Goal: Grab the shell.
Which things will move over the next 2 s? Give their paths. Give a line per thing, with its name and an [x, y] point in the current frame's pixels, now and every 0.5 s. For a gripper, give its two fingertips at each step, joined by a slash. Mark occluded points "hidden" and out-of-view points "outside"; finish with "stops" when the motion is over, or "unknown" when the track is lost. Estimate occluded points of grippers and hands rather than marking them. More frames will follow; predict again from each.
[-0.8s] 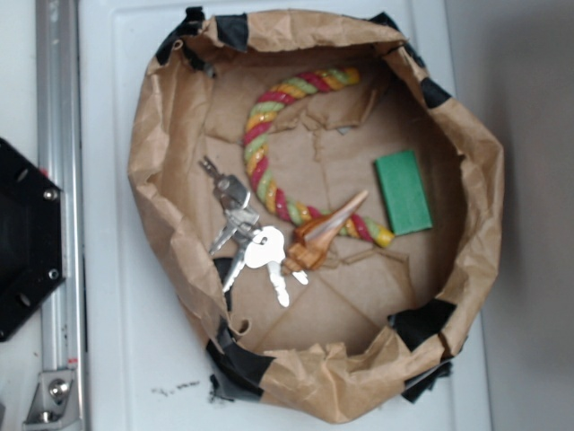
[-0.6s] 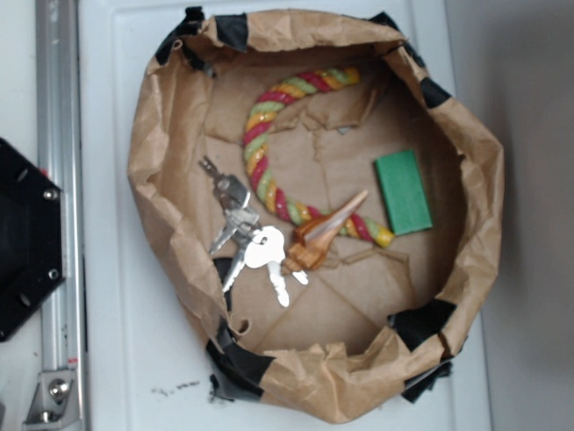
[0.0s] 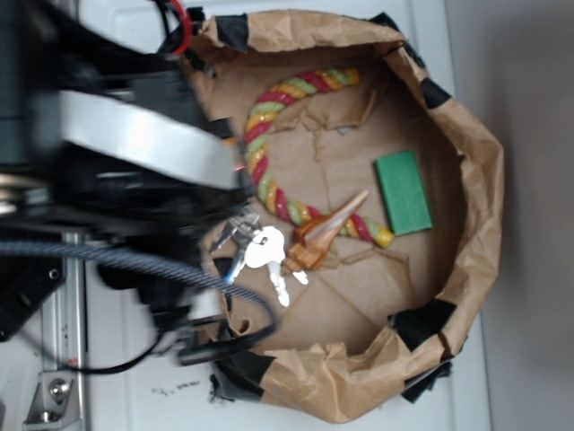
black robot gripper: [205, 292]/[202, 130] [341, 253]/[322, 107] [351, 275]/[340, 127] [362, 297]/[358, 146] [372, 319]/[377, 166]

